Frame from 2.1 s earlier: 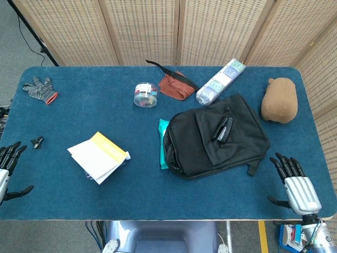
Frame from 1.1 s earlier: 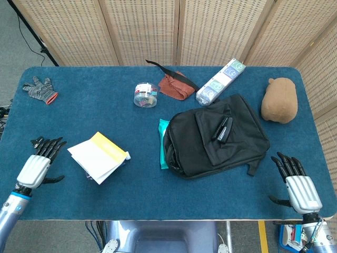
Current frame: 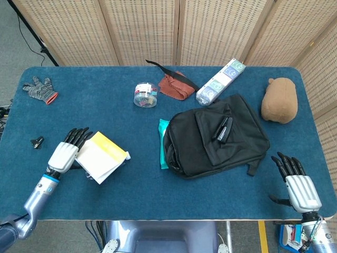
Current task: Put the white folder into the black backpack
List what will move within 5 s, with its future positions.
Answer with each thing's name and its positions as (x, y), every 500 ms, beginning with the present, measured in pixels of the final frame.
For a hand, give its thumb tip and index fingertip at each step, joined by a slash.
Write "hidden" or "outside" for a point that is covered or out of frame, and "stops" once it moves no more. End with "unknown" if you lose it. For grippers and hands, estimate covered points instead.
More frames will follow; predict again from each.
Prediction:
white folder with yellow stripe: (99, 157) (108, 151) (107, 140) (106, 141) (108, 148) (108, 149) (107, 147) (106, 147) (105, 146) (107, 141) (120, 133)
left robot hand: (86, 166)/(93, 132) (91, 158)/(96, 150) (91, 148)/(93, 144) (88, 147)/(91, 143) (91, 154)/(93, 150) (91, 154)/(94, 150) (90, 153)/(93, 149) (90, 152)/(92, 149) (89, 151)/(91, 148) (89, 148)/(92, 144) (102, 140)/(106, 135)
right robot hand: (269, 196)/(272, 157) (269, 196)/(271, 157) (256, 187)/(258, 148) (225, 168)/(225, 129) (190, 160)/(190, 121) (170, 148)/(168, 111) (171, 143)/(170, 106) (178, 137)/(180, 109) (187, 130)/(189, 116) (192, 124)/(194, 112) (196, 117)/(198, 105)

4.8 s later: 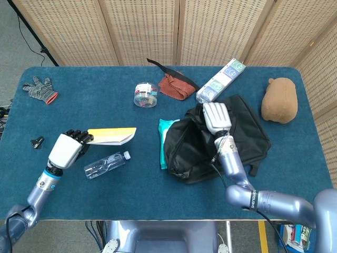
white folder with yellow stripe: (109, 136) (132, 130) (154, 130) (171, 132) (182, 134) (189, 135) (190, 134) (189, 135) (190, 135) (193, 135) (194, 136)
black backpack: (216, 139) (214, 139) (209, 140) (204, 141) stops
black stapler: hidden (227, 128) (223, 128) (219, 127) (218, 127) (218, 126) (218, 126) hidden hidden hidden hidden
left robot hand: (90, 143)/(93, 138) (115, 137)/(120, 131) (144, 138)/(149, 132) (169, 141)/(172, 136) (179, 144)/(182, 139) (186, 145)/(189, 141) (187, 144)/(190, 138) (189, 149)/(194, 139) (183, 143)/(187, 130) (179, 145)/(178, 137) (182, 147)/(179, 140)
right robot hand: (197, 118)/(200, 106) (193, 116)/(196, 103) (186, 119)/(187, 105) (177, 122)/(178, 107) (175, 123)/(175, 108) (175, 122)/(175, 108) (180, 118)/(181, 104) (188, 113)/(189, 99) (190, 112)/(191, 98) (191, 112)/(192, 98) (188, 115)/(188, 100)

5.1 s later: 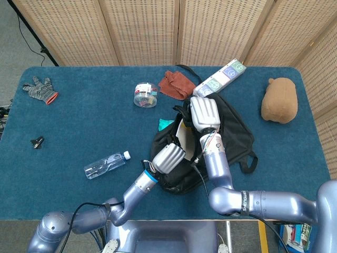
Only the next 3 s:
white folder with yellow stripe: (195, 137) (197, 138) (194, 142) (193, 144) (193, 144) (193, 144) hidden
left robot hand: (183, 147)/(180, 140) (187, 145)/(184, 135) (190, 148)/(190, 135) (161, 149)/(170, 135) (109, 147)/(121, 127) (76, 147)/(82, 120) (64, 145)/(65, 116)
right robot hand: (186, 115)/(187, 101) (178, 118)/(178, 104) (187, 113)/(188, 99) (197, 110)/(198, 97) (189, 123)/(190, 110) (176, 142)/(173, 118) (172, 154)/(166, 113)

